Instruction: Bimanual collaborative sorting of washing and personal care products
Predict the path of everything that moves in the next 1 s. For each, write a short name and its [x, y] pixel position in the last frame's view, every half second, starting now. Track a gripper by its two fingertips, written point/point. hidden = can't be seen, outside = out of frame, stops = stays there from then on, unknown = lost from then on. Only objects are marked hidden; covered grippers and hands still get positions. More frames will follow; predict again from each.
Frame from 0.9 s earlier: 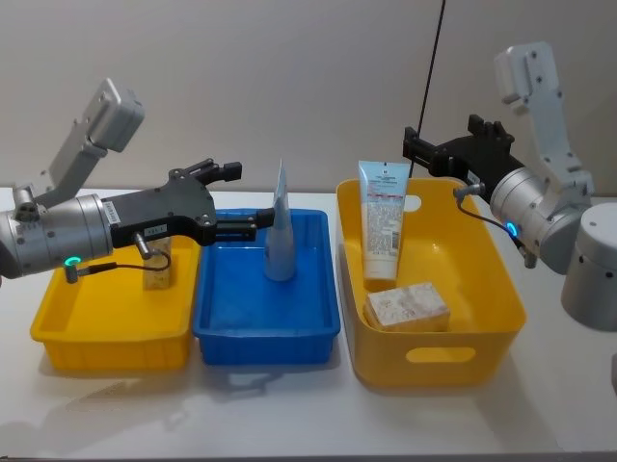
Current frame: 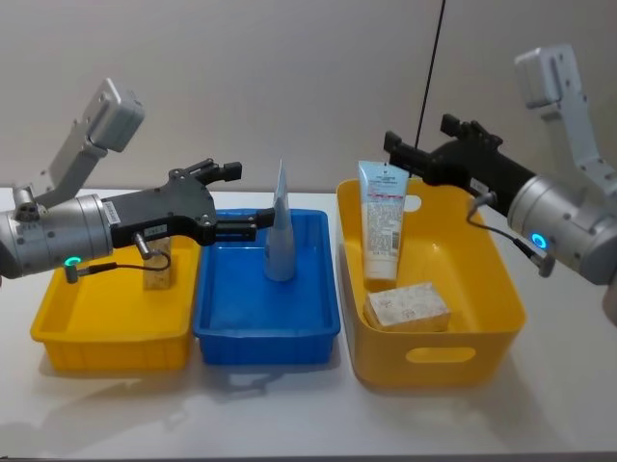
robot's right gripper: [388, 138]/[444, 119] [371, 194]/[420, 162] [362, 224]/[408, 187]

